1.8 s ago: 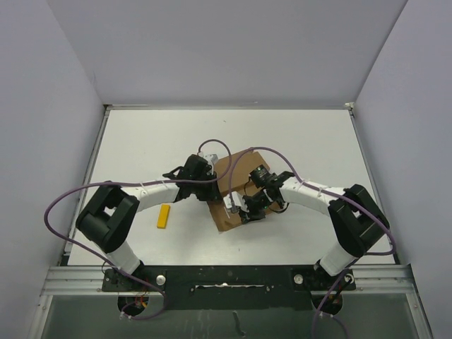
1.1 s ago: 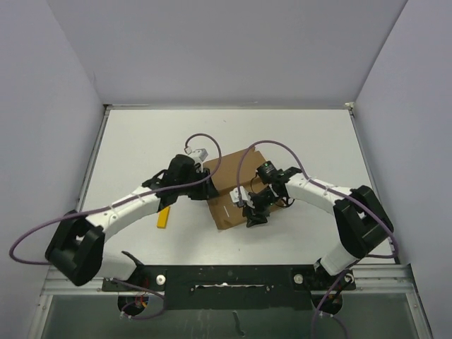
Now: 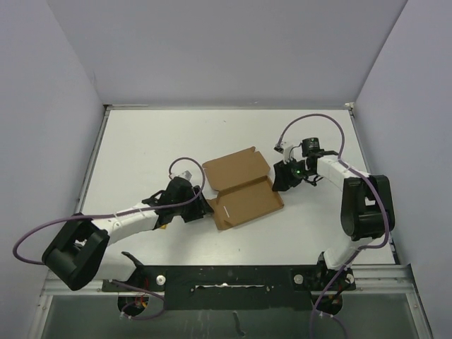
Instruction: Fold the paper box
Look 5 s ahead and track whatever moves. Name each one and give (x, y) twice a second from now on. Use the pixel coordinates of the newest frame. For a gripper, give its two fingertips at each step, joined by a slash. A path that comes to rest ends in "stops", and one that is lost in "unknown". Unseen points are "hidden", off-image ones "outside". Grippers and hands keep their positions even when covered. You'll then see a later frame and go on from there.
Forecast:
robot's left gripper: (203, 215)/(213, 211) (210, 211)/(216, 209) (213, 208)/(216, 207) (211, 205)/(213, 204) (210, 203)/(212, 203) (213, 201)/(215, 200) (215, 202)/(220, 201) (206, 211)/(216, 209) (193, 217)/(204, 214) (197, 216)/(202, 214) (198, 215)/(203, 213)
robot's right gripper: (273, 190)/(279, 185) (271, 191)/(277, 188) (270, 192)/(275, 189) (268, 192)/(273, 190) (267, 193)/(272, 191) (266, 194)/(271, 193) (266, 194)/(271, 193) (266, 195)/(271, 193) (266, 195)/(271, 193) (266, 194)/(271, 192) (272, 185)/(278, 181)

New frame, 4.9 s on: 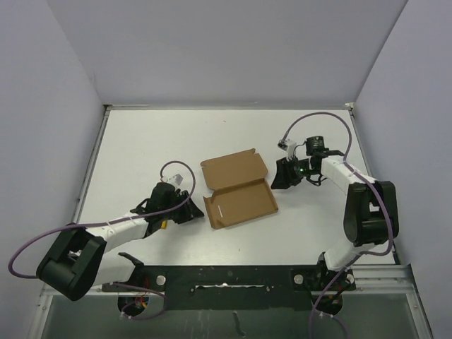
robot's left gripper: (198, 215)/(203, 214) (197, 209)/(203, 207) (202, 209)/(208, 206) (206, 210)/(208, 209) (211, 205)/(212, 205) (214, 203)/(216, 202) (216, 204)/(217, 203) (218, 205)/(221, 204) (218, 205)/(225, 203) (216, 208)/(225, 205) (218, 204)/(227, 202)
robot's right gripper: (272, 187)/(277, 184) (239, 188)/(242, 181) (240, 197)/(241, 195) (240, 201)/(241, 200) (241, 204)/(241, 203) stops

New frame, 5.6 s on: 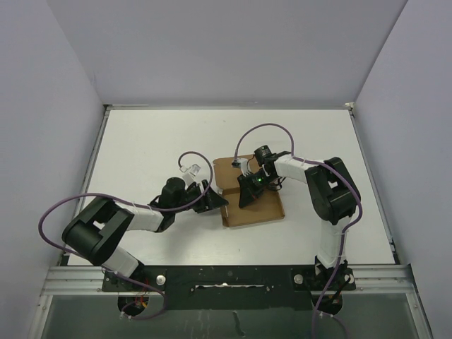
brown cardboard box: (249, 189) (249, 189) (249, 189) (249, 189) (248, 189) (247, 189) (246, 194) (244, 197) (243, 198) stops
robot's left gripper: (220, 204)/(227, 202) (222, 203)/(226, 202) (223, 204)/(224, 203) (223, 206)/(226, 204) (224, 209)/(229, 207) (222, 209)/(228, 208) (216, 208)/(221, 208) (213, 208)/(218, 208) (211, 209)/(216, 209) (207, 208)/(209, 208) (203, 206)/(213, 208)
robot's right gripper: (240, 207)/(240, 206) (240, 207)/(240, 206) (239, 207)/(240, 206) (239, 207)/(240, 206) (239, 207)/(240, 206) (239, 207)/(240, 206) (247, 187)/(247, 186) (261, 179)/(261, 178) stops

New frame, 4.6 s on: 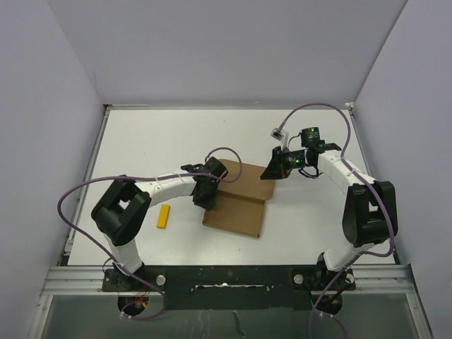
yellow block: (163, 216) (163, 216) (163, 216) (163, 216) (163, 216) (163, 216) (164, 216) (166, 216) (192, 216) (221, 215) (240, 214)
robot's left gripper: (205, 207)/(210, 208) (202, 206)/(214, 208) (203, 205)/(217, 206) (203, 205)/(211, 206) (199, 205)/(210, 206) (161, 207)/(179, 206) (153, 214)/(173, 212) (159, 215)/(172, 213) (173, 216)/(180, 214) (223, 215)/(230, 213) (239, 209)/(246, 206)

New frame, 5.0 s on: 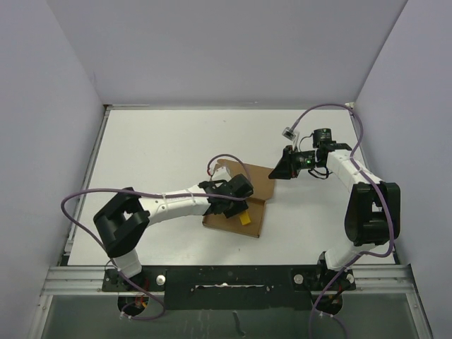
yellow block: (242, 214) (240, 216) (239, 217) (239, 217) (239, 217) (239, 217) (239, 218) (238, 222) (240, 225) stops
robot's left gripper: (238, 211)/(244, 207) (231, 212)/(247, 206) (197, 184)/(220, 180) (190, 165)/(205, 162) (203, 160)/(215, 158) (213, 171)/(219, 170) (215, 173)/(218, 173) (213, 178)/(214, 177) stops

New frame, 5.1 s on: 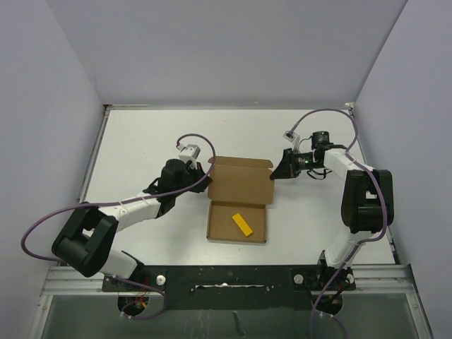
brown cardboard box: (239, 199) (242, 197) (243, 196) (243, 196) (245, 194) (251, 187) (258, 178) (262, 173) (262, 165) (264, 167) (261, 169)
yellow block: (242, 225) (246, 221) (248, 220) (248, 220) (250, 219) (255, 212) (260, 203) (262, 196) (261, 187) (267, 187) (261, 189)
robot's left gripper: (211, 179)/(212, 179) (206, 177)/(211, 178) (200, 173)/(207, 174) (207, 169)/(213, 170) (214, 170)/(215, 171) (221, 165)/(223, 165) (231, 154)/(232, 155) (236, 149)/(237, 150) (238, 139)/(239, 140) (237, 147)/(238, 148) (235, 148)/(236, 148)
robot's right gripper: (270, 177)/(271, 177) (272, 174)/(273, 174) (273, 173)/(274, 172) (273, 173)/(274, 172) (274, 173)/(274, 173) (281, 167)/(281, 166) (288, 158)/(289, 157) (291, 156)/(292, 156) (291, 152)/(293, 151) (291, 152)/(292, 152) (288, 156)/(289, 156)

